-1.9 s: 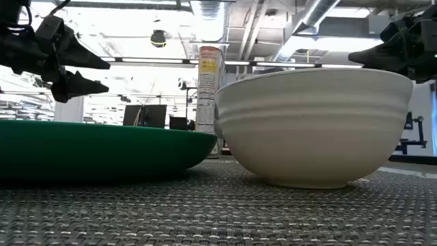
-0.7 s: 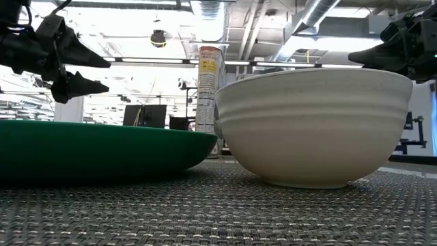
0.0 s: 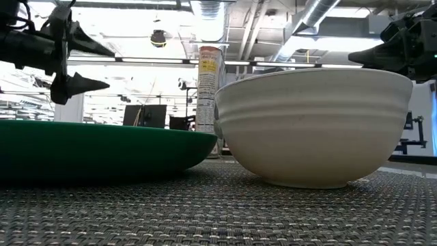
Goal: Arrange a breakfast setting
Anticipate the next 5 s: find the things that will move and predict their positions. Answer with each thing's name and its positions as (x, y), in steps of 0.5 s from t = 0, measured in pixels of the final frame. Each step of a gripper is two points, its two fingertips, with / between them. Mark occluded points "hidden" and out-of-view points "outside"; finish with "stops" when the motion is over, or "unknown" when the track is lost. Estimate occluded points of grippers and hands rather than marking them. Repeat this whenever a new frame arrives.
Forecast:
panda cereal box: (210, 103) (210, 103) (210, 103) (210, 103) (210, 103) (210, 103) (209, 103) (208, 103) (207, 100) (203, 87) (194, 62)
robot's left gripper: (111, 83)/(115, 54) (116, 40)/(108, 2) outside (178, 47)/(199, 34) (206, 86)/(233, 82) (200, 100)/(227, 97) (190, 116)/(216, 114) (193, 133)/(220, 131) (200, 132)/(211, 131) (196, 124)/(202, 123) (176, 56)/(180, 52)
robot's right gripper: (350, 64)/(335, 83) (349, 65)/(335, 82) (345, 52)/(336, 88) (344, 54)/(337, 90) (343, 56)/(337, 92) stops

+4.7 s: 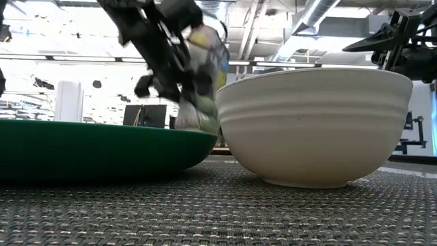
panda cereal box: (202, 81) (188, 49) (175, 16) (176, 14) (194, 14) (209, 20) (213, 28) (215, 37) (216, 36) (217, 34) (224, 31)
robot's left gripper: (190, 103)/(196, 102) (150, 28)/(152, 22) outside outside outside (157, 5)/(150, 6) (166, 10)/(160, 12) (169, 24)/(162, 27) (173, 21)/(166, 25) (180, 14)/(174, 18) (184, 11)/(177, 16)

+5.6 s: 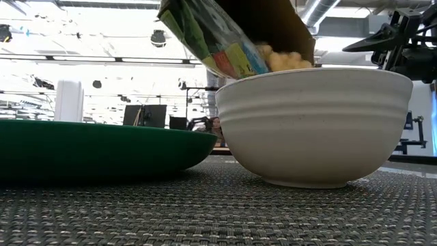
panda cereal box: (234, 26) (236, 23) (233, 25) (229, 27) (219, 23) (204, 16) (193, 10) (205, 10) (213, 13) (214, 25) (203, 46)
robot's left gripper: outside/(184, 5) outside outside/(180, 4) (172, 10)/(166, 14) (156, 16)/(151, 17) (158, 1)/outside (173, 3)/(180, 1) (178, 13)/(184, 12) (204, 17)/(210, 15) (206, 38)/(211, 37) (196, 68)/(200, 67)

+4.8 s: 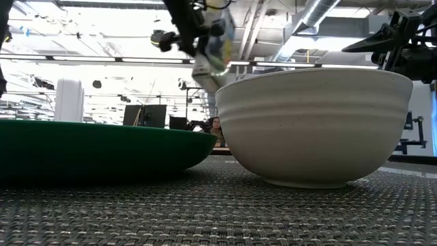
panda cereal box: (212, 37) (190, 59) (174, 81) (168, 99) (171, 105) stops
robot's left gripper: (202, 61)/(207, 60) (182, 83)/(187, 82) (161, 110)/(166, 108) (160, 131)/(166, 130) (160, 135)/(166, 134) (157, 137)/(171, 136) (155, 141)/(177, 139) (156, 144)/(178, 143) (148, 159)/(173, 155) (179, 85)/(197, 66) (177, 51)/(192, 27)
robot's right gripper: (343, 58)/(337, 94) (342, 58)/(337, 95) (337, 72)/(337, 107) (337, 72)/(337, 108) (337, 72)/(337, 108) (337, 72)/(337, 108) (337, 72)/(337, 108) (337, 72)/(337, 108) (337, 72)/(337, 108) (336, 51)/(333, 88) outside/(317, 26)

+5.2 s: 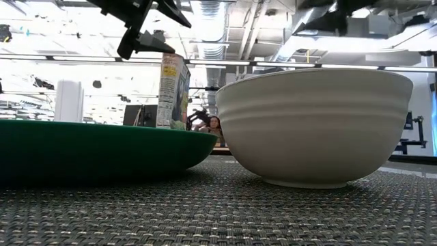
bagel half: hidden hidden hidden hidden (273, 58) (258, 41) (232, 12) (218, 2) (211, 3) (202, 6) (185, 16)
robot's left gripper: (177, 51)/(191, 28) (173, 57)/(188, 36) (171, 61)/(186, 41) (169, 61)/(185, 42) (169, 61)/(185, 42) (185, 30)/(197, 4) (193, 6)/outside (194, 8)/outside (194, 10)/outside (195, 6)/(196, 4) (184, 7)/(185, 5)
robot's right gripper: (296, 15)/(302, 35) (283, 70)/(288, 75) (281, 96)/(282, 98) (284, 99)/(284, 99) (281, 81)/(281, 81) (265, 22)/(265, 25) outside outside outside outside outside

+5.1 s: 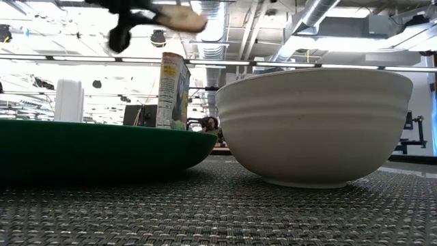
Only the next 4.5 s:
bagel half: (181, 18) (123, 60) (94, 105) (93, 128) (96, 137) hidden hidden hidden hidden hidden
robot's left gripper: (172, 25)/(172, 23) (108, 56)/(108, 53) (75, 103)/(74, 101) (73, 126)/(72, 122) (104, 133)/(104, 116) (87, 129)/(85, 111) (48, 23)/(49, 0) outside outside outside

